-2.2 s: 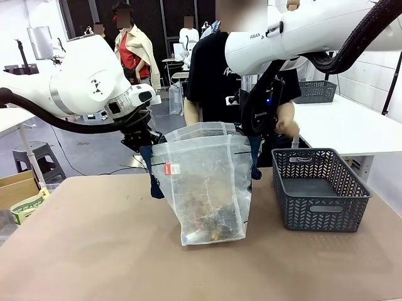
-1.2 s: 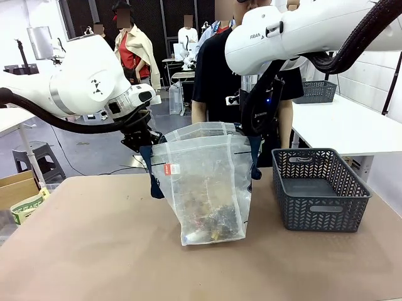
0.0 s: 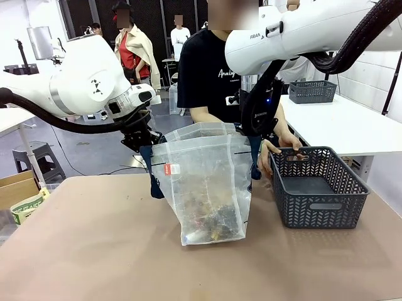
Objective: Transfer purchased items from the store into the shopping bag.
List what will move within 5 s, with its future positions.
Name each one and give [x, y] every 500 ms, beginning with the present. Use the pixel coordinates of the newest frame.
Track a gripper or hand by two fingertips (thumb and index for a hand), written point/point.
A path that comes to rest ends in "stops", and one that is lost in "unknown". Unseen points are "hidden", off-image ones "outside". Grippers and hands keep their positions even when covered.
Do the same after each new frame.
translucent shopping bag with blue handles: [204, 182] [204, 182] [204, 182] [204, 182] [202, 180] stops
dark gray plastic basket: [317, 187] [315, 150] [329, 112] [351, 112] [352, 113] [353, 115] stops
hand on the left: [280, 152]/[272, 174] [274, 141]/[273, 154] [303, 111]/[315, 118] [335, 108]/[348, 115] [312, 129]/[318, 135] [289, 149]/[288, 156] [274, 164]/[270, 170] [274, 168]/[270, 176] [274, 169]/[270, 177] [269, 169]/[265, 177] [268, 169]/[263, 177]
hand on the right: [295, 149]/[303, 157] [285, 126]/[293, 132] [290, 102]/[298, 105] [315, 102]/[324, 105] outside outside outside outside [295, 83]/[299, 89] [302, 88]/[302, 94] [308, 90]/[306, 97]
robot's left gripper: [155, 161]/[155, 161] [155, 161]/[155, 161] [155, 161]/[155, 161] [155, 161]/[155, 161] [155, 161]/[155, 161] [158, 157]/[158, 157] [175, 147]/[175, 147] [183, 149]/[183, 149] [186, 149]/[186, 149] [189, 150]/[188, 150] [189, 151]/[189, 151]
robot's right gripper: [257, 153]/[257, 153] [257, 153]/[257, 153] [257, 153]/[257, 153] [257, 153]/[257, 153] [257, 153]/[257, 153] [249, 152]/[249, 152] [225, 149]/[224, 149] [218, 148]/[218, 148] [213, 147]/[212, 147] stops

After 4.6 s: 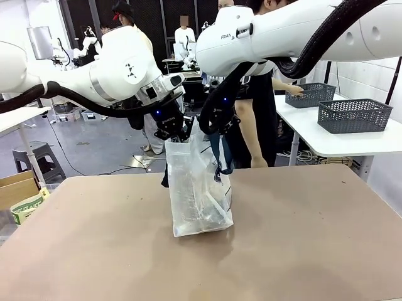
dark gray plastic basket: [310, 95] [318, 98] [326, 102] [330, 103] stops
hand on the left: [268, 169]/[264, 177] [267, 169]/[263, 177] [267, 169]/[262, 177] [264, 169]/[259, 177] [262, 170]/[257, 178] [264, 170]/[259, 178] [273, 170]/[268, 178] [271, 172]/[266, 179] [247, 165]/[248, 172] [232, 157]/[236, 165] [231, 154]/[233, 163]
hand on the right: [303, 90]/[303, 95] [309, 90]/[307, 97] [315, 91]/[312, 98] outside outside outside outside outside outside outside outside
robot's left gripper: [189, 150]/[188, 150] [189, 151]/[189, 151] [194, 152]/[194, 152] [201, 152]/[200, 152] [202, 150]/[201, 150] [207, 147]/[196, 149] [212, 137]/[190, 143] [215, 134]/[191, 141] [216, 133]/[192, 140] [216, 134]/[192, 141] [214, 146]/[190, 152]

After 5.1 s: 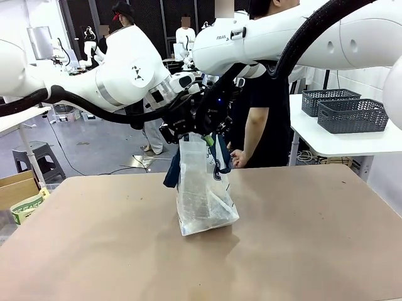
robot's left gripper: [213, 146]/[188, 151] [205, 146]/[191, 148] [200, 148]/[198, 148] stops
robot's right gripper: [206, 146]/[206, 146] [207, 146]/[206, 146] [206, 147]/[206, 146] [207, 147]/[206, 147] [207, 147]/[206, 147] [215, 144]/[202, 143] [233, 135]/[207, 131] [258, 132]/[234, 133] [276, 131]/[269, 143] [267, 127]/[262, 138] [267, 126]/[262, 138]

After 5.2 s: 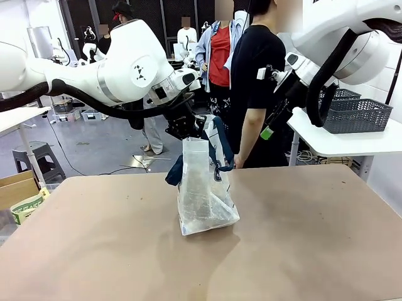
translucent shopping bag with blue handles: [205, 178] [199, 172] [171, 152] [124, 141] [81, 152] [73, 162] [68, 159] [53, 162] [49, 168] [50, 173] [50, 174]
hand on the left: [233, 160]/[235, 168] [239, 168]/[244, 176] [264, 174]/[257, 181] [269, 174]/[264, 181] [274, 172]/[268, 180] stops
robot's left gripper: [200, 148]/[200, 148] [195, 141]/[195, 141] [170, 119]/[169, 119] [118, 105]/[117, 105] [63, 119]/[62, 119] [64, 124]/[64, 124] [61, 126]/[61, 126] [43, 134]/[43, 134] [31, 133]/[31, 133] [37, 149]/[36, 149] [37, 149]/[37, 149]

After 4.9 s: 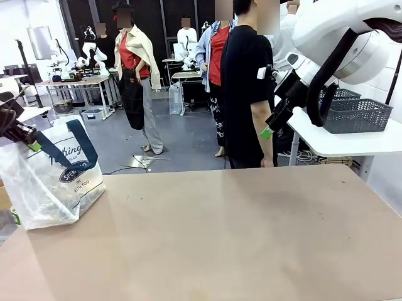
robot's left gripper: [37, 149]/[37, 149] [39, 149]/[36, 149] [42, 148]/[27, 147] [40, 141]/[16, 140] [41, 135]/[17, 134] [49, 123]/[27, 118] [82, 123]/[79, 111] [95, 119]/[102, 105] [94, 120]/[100, 106] [103, 133]/[112, 120] [105, 134]/[115, 122]

